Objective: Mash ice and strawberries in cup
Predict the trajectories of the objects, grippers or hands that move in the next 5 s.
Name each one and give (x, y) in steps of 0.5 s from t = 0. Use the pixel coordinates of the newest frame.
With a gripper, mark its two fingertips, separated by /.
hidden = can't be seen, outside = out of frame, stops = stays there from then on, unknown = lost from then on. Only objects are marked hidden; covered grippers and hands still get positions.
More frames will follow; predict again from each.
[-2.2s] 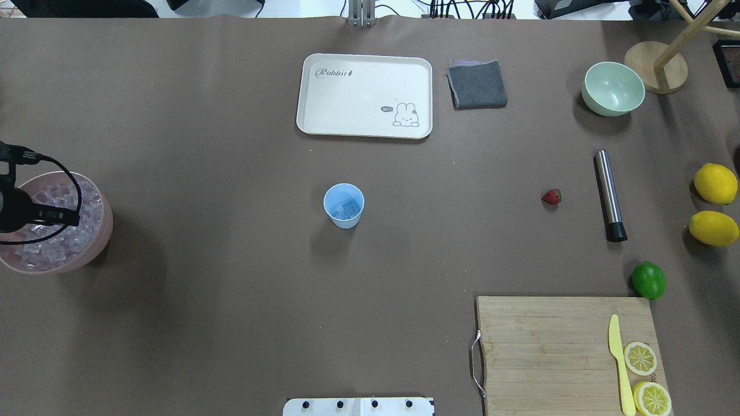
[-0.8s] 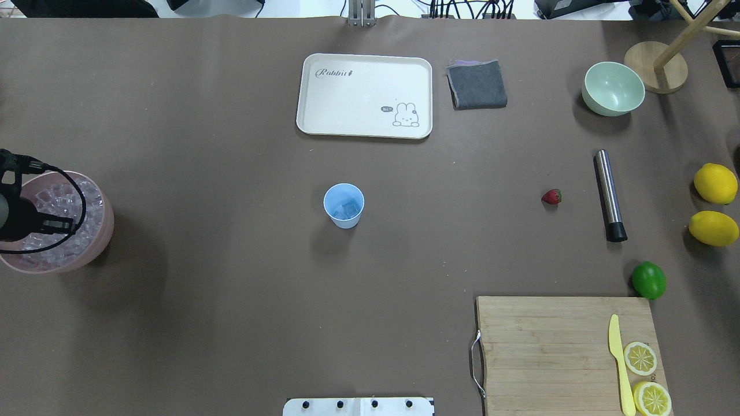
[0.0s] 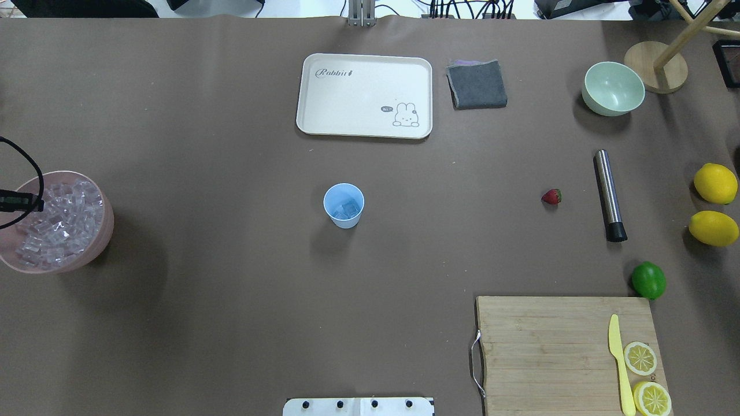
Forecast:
robot's left gripper: (27, 204)/(42, 205) (102, 143)/(115, 141) (248, 144)/(262, 140) (321, 189)/(334, 186) (338, 201)/(351, 198) (319, 199)/(362, 190) (242, 168)/(290, 162) (134, 145)/(186, 144) (108, 139)/(161, 139) (112, 136)/(164, 136) (109, 134)/(162, 133)
robot's right gripper: outside outside outside outside outside outside (685, 97)/(729, 95) (585, 134)/(627, 129) (550, 166)/(588, 159) (539, 179)/(576, 171) (530, 193)/(566, 184)

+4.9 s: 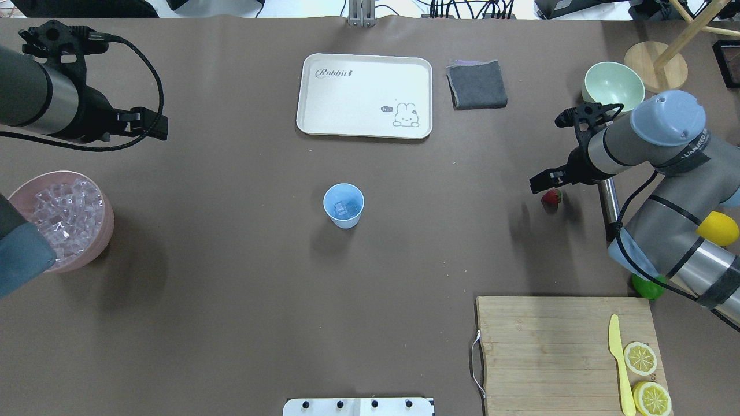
red strawberry: (552, 196) (552, 197) (553, 195) (534, 167) (453, 147) hidden hidden hidden hidden hidden (336, 205)
robot's left gripper: (110, 134)/(163, 134) (108, 132)/(161, 130) (106, 132)/(159, 130) (101, 133)/(154, 130) (58, 133)/(113, 128) (2, 138)/(60, 129) outside/(48, 136) outside/(50, 134) outside/(52, 134) outside/(54, 131) (3, 134)/(61, 126)
robot's right gripper: (532, 191)/(567, 182) (533, 198)/(566, 189) (546, 198)/(558, 195) (535, 173)/(548, 170) (446, 145)/(459, 143) (345, 155)/(361, 153) (317, 185)/(333, 182) (332, 201)/(347, 197) (333, 207)/(353, 202) (325, 196)/(369, 187) (392, 149)/(439, 148)

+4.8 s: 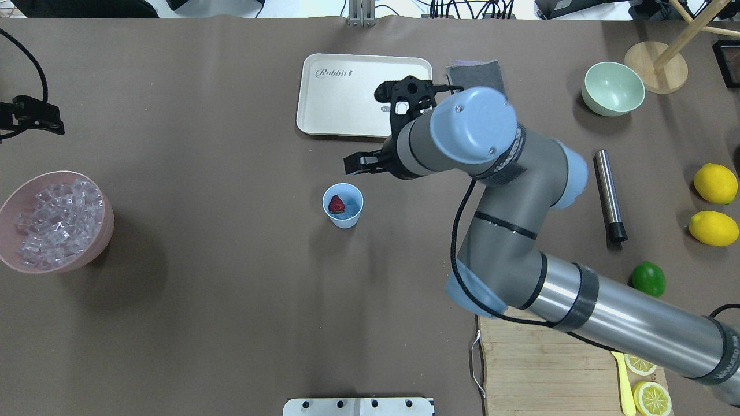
steel muddler with black tip: (609, 195) (609, 195) (609, 195) (609, 195) (609, 195) (609, 195) (609, 195) (601, 185) (571, 139) (524, 100) (477, 87)
robot's left gripper: (0, 137)/(58, 128) (7, 130)/(65, 126) (15, 126)/(71, 128) (22, 122)/(77, 124) (25, 119)/(80, 121) (27, 117)/(81, 119) (27, 115)/(82, 118) (29, 113)/(84, 116) (24, 112)/(79, 114) outside/(10, 91) outside
robot's right gripper: (353, 171)/(398, 166) (463, 132)/(511, 131) (571, 154)/(617, 148) (580, 163)/(620, 160) (577, 161)/(616, 159) (578, 164)/(616, 162) (580, 167)/(610, 165) (582, 159)/(594, 158) (555, 110)/(568, 109) (502, 52)/(514, 50) (452, 51)/(462, 46)

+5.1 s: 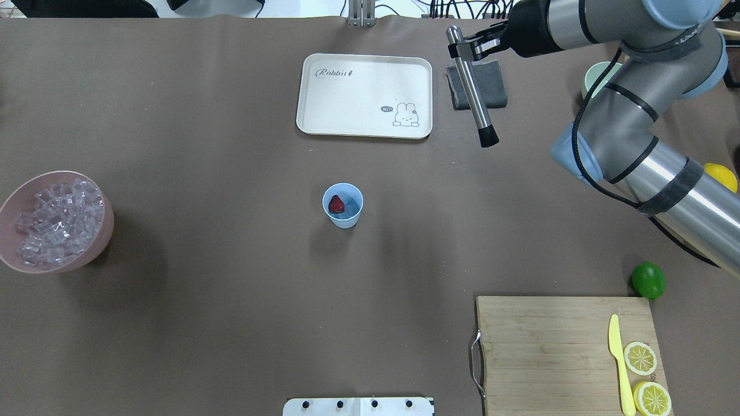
steel muddler with black tip: (472, 87) (406, 113) (373, 133) (344, 151) (342, 151) (341, 150) (338, 161) (337, 172) (329, 153) (330, 158) (333, 169)
robot's right gripper: (445, 52)/(456, 46) (384, 80)/(394, 72) (338, 107)/(349, 97) (328, 122)/(338, 113) (331, 123)/(341, 114) (327, 124)/(337, 114) (319, 136)/(329, 127) (322, 150)/(332, 141) (313, 130)/(324, 121) (313, 112)/(326, 103) (315, 139)/(327, 130)

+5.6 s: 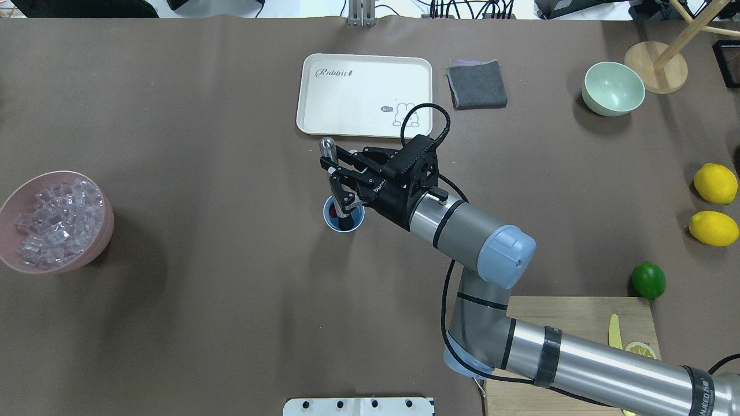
steel muddler with black tip: (336, 183) (339, 172) (333, 128) (352, 81) (460, 74) (559, 92) (584, 130) (600, 161) (602, 179) (597, 184) (594, 184)
robot's right gripper: (319, 160)/(330, 151) (322, 153)/(334, 144) (314, 97)/(327, 89) (326, 33)/(341, 28) (450, 19)/(463, 16) (566, 53)/(580, 52) (582, 100)/(595, 99) (580, 134)/(593, 133) (584, 152)/(596, 150) (578, 156)/(590, 154) (574, 156)/(597, 152)

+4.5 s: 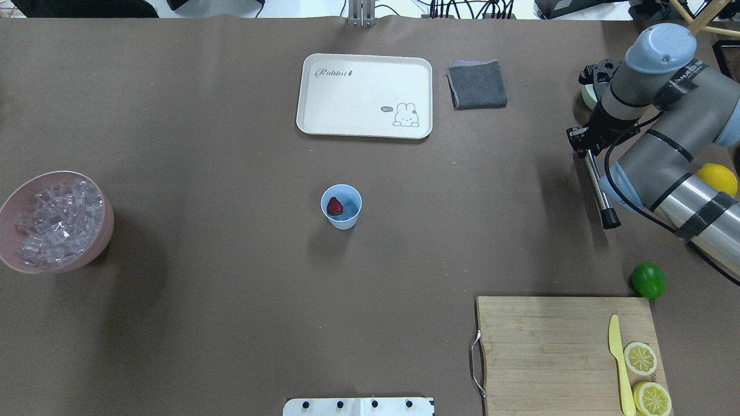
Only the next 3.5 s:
robot's right gripper: (578, 156)/(590, 154) (574, 155)/(597, 152) (582, 128)/(623, 125) (645, 108)/(686, 108) outside outside stops

